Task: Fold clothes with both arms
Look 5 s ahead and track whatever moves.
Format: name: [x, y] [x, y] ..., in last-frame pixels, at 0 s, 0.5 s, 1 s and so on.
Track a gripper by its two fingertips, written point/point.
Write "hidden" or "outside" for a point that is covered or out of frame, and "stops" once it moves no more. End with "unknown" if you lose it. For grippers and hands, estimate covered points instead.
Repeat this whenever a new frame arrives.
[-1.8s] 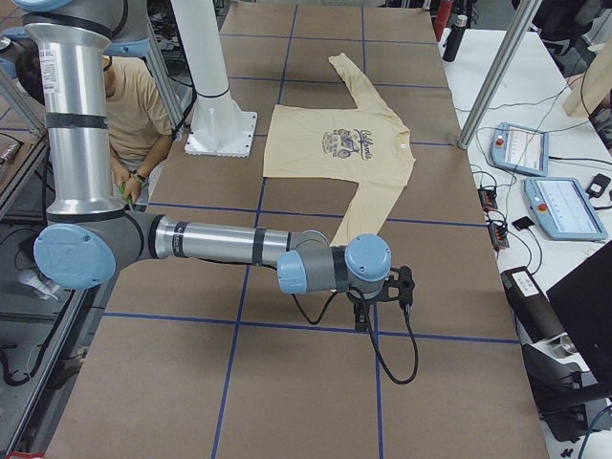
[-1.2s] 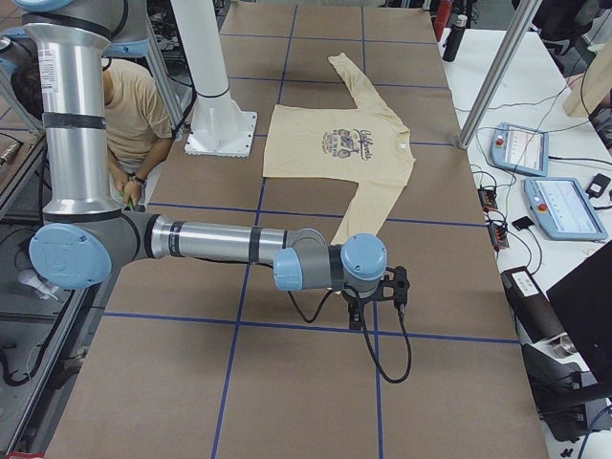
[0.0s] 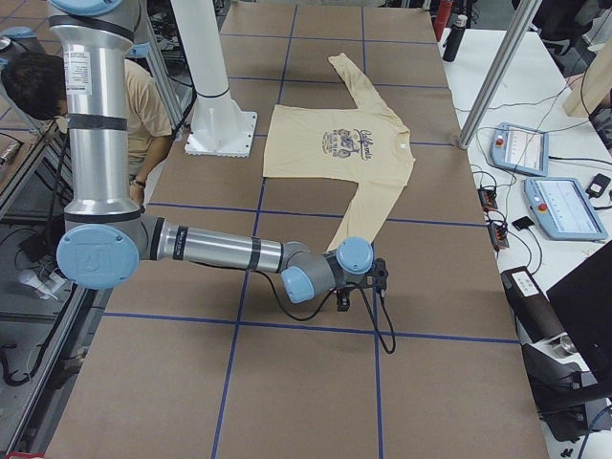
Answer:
pale yellow long-sleeved shirt: [348, 151] [348, 151] [348, 151] [348, 151] [348, 151] [348, 151] [348, 150] [348, 149] [347, 145] [346, 141] [344, 137]
robot's right gripper: [340, 274]/[340, 302] [345, 270]/[344, 296] [343, 273]/[342, 299] [342, 275]/[340, 301] [341, 279]/[340, 300] [341, 282]/[340, 292] [344, 275]/[344, 276] [370, 220]/[370, 220] [381, 142]/[381, 142] [392, 94]/[392, 95] [381, 79]/[381, 79]

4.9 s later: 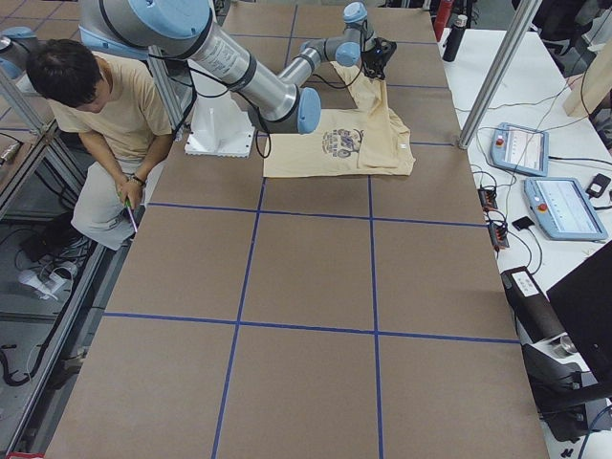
robot's left gripper: outside outside outside [342, 12]/[337, 18] [345, 29]/[340, 35] [349, 39]/[345, 45] [346, 49]/[342, 54] [343, 53]/[340, 58] [342, 55]/[340, 57] [340, 55]/[340, 55] [346, 58]/[346, 58]
robot's right gripper: [383, 79]/[383, 79] [377, 75]/[376, 77] [384, 60]/[375, 75] [386, 68]/[373, 86] [385, 92]/[372, 110] [376, 103]/[363, 122] [372, 112]/[360, 132] [371, 114]/[360, 134] [371, 115]/[360, 135] [370, 117]/[358, 137] [368, 142]/[359, 163]

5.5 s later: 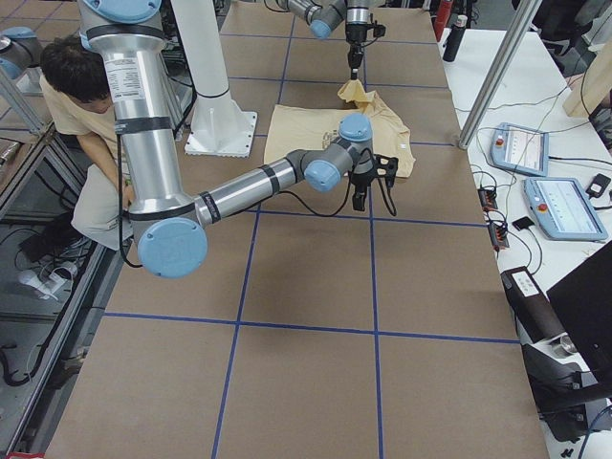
robot's left gripper: [355, 82]/[356, 82] [392, 110]/[392, 110] [395, 126]/[396, 126] [394, 134]/[396, 135] [377, 121]/[386, 120] [362, 91]/[367, 89] [362, 81]/[366, 79] stops
robot's right gripper: [367, 188]/[362, 211] [359, 210]/[355, 233] [358, 213]/[354, 237] [358, 213]/[354, 236] [350, 173]/[341, 195] [315, 145]/[301, 163] [292, 153]/[277, 168] [288, 161]/[272, 175] [284, 164]/[268, 177] [281, 167]/[266, 178] [275, 172]/[270, 176]

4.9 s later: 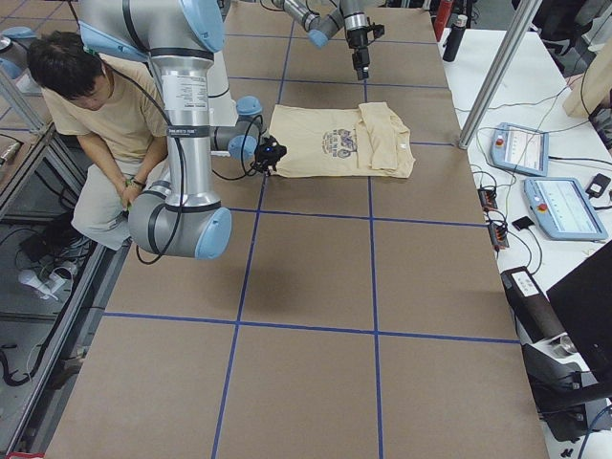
pale yellow long-sleeved shirt: [339, 142] [338, 142] [336, 143] [335, 143] [335, 143] [335, 143] [335, 143] [335, 143] [332, 142] stops
robot's left gripper: [362, 81]/[366, 79] [356, 77]/[361, 75] [326, 78]/[332, 80] [288, 98]/[295, 103] [270, 104]/[277, 110] [269, 106]/[275, 112] [270, 108]/[274, 112] [271, 110]/[273, 112] [272, 107]/[272, 107] [267, 93]/[267, 93] [272, 84]/[272, 84]
robot's right gripper: [277, 170]/[268, 176] [269, 175]/[268, 175] [264, 174]/[264, 174] [263, 173]/[263, 174] [263, 174]/[263, 174] [263, 174]/[263, 174] [263, 173]/[262, 173] [263, 173]/[262, 173] [260, 170]/[260, 171] [252, 163]/[252, 163] [263, 153]/[263, 153]

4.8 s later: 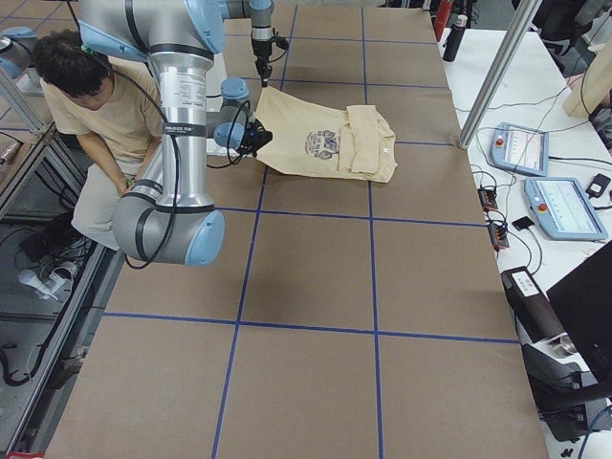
pale yellow long-sleeved shirt: [324, 140] [335, 140] [345, 140] [355, 140] [361, 141] stops
robot's left gripper: [266, 88]/[266, 88] [292, 76]/[292, 76] [326, 76]/[326, 76] [352, 76]/[352, 76] [375, 92]/[375, 92] [383, 100]/[383, 100] [384, 102]/[385, 102] [385, 97]/[388, 99] [385, 92]/[389, 93] stops
robot's right gripper: [256, 156]/[255, 156] [283, 149]/[282, 149] [331, 146]/[330, 146] [371, 146]/[371, 146] [398, 160]/[398, 160] [399, 172]/[399, 172] [399, 171]/[399, 172] [407, 161]/[399, 170] [376, 157]/[362, 172] [342, 157]/[326, 172] [339, 163]/[322, 177]

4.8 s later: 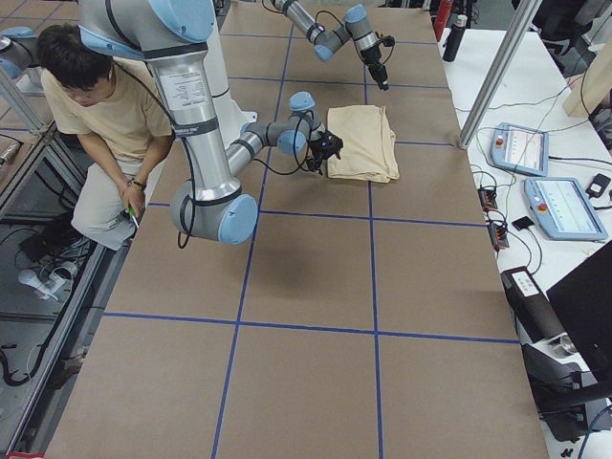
pale yellow long-sleeved shirt: [362, 143] [362, 143] [362, 143] [356, 145] [333, 149] [309, 154] [292, 158] stops
robot's left gripper: [383, 89]/[387, 90] [382, 88]/[386, 89] [381, 88]/[385, 89] [380, 88]/[384, 90] [380, 87]/[383, 88] [373, 86]/[376, 86] [364, 88]/[368, 87] [339, 92]/[344, 92] [312, 111]/[317, 114] [303, 116]/[308, 120] [298, 119]/[303, 122]
robot's right gripper: [339, 161]/[322, 175] [339, 165]/[323, 178] [339, 167]/[326, 178] [334, 172]/[333, 173] [323, 160]/[322, 161] [272, 147]/[272, 147] [241, 155]/[235, 159] [282, 145]/[264, 156] [333, 143]/[317, 157] [342, 146]/[327, 161] [342, 149]/[327, 164]

